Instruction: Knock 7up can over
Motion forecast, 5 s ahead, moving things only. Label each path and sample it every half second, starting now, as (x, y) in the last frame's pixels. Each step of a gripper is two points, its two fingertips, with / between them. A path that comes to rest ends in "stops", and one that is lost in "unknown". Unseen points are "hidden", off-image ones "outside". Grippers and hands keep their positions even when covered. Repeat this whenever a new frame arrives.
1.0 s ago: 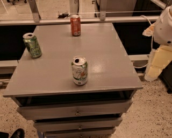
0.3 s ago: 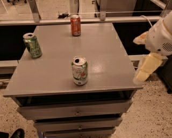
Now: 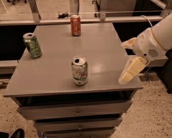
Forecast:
white and green 7up can: (80, 71) (80, 71) (80, 71) (81, 70) (82, 69) (85, 65) (95, 56) (98, 51) (98, 52) (97, 57) (96, 58)
robot gripper: (121, 82)/(122, 45) (103, 84)/(105, 50) (90, 87)/(92, 54) (84, 82)/(87, 56) (79, 77)/(83, 58) (79, 71)/(83, 56) (90, 63)/(92, 47) (94, 60)/(93, 44) (96, 63)/(91, 46) (97, 66)/(90, 51) (100, 69)/(89, 51)

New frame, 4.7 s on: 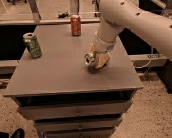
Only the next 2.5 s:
white and green 7up can: (97, 58) (96, 58) (94, 58) (93, 57) (92, 56) (91, 54)
robot gripper: (97, 67)/(90, 52) (101, 70)/(89, 50) (105, 73)/(87, 48) (109, 75)/(88, 46) (110, 73)/(91, 44) (111, 71)/(93, 43)

